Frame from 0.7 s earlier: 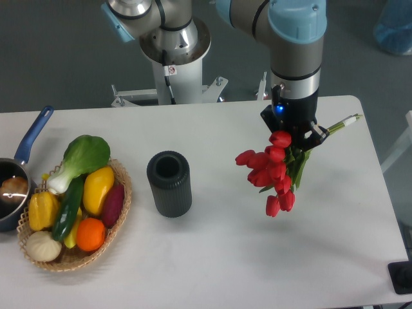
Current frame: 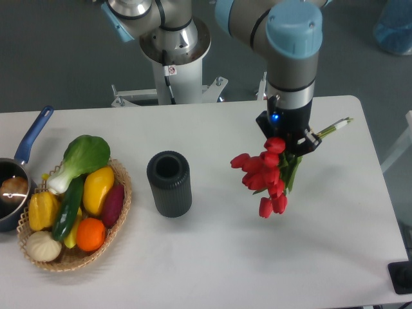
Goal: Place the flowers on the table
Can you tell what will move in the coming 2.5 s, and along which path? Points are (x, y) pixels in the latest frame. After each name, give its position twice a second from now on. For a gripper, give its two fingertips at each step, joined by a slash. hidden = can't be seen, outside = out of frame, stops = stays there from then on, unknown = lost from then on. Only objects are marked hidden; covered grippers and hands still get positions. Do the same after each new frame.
bunch of red tulips: (277, 168) (270, 184) (269, 195) (264, 197) stops
gripper: (289, 158)/(285, 156) (280, 178)/(277, 176) (281, 191)/(274, 187) (292, 193)/(262, 173) (300, 182)/(268, 163) (311, 179)/(277, 161)

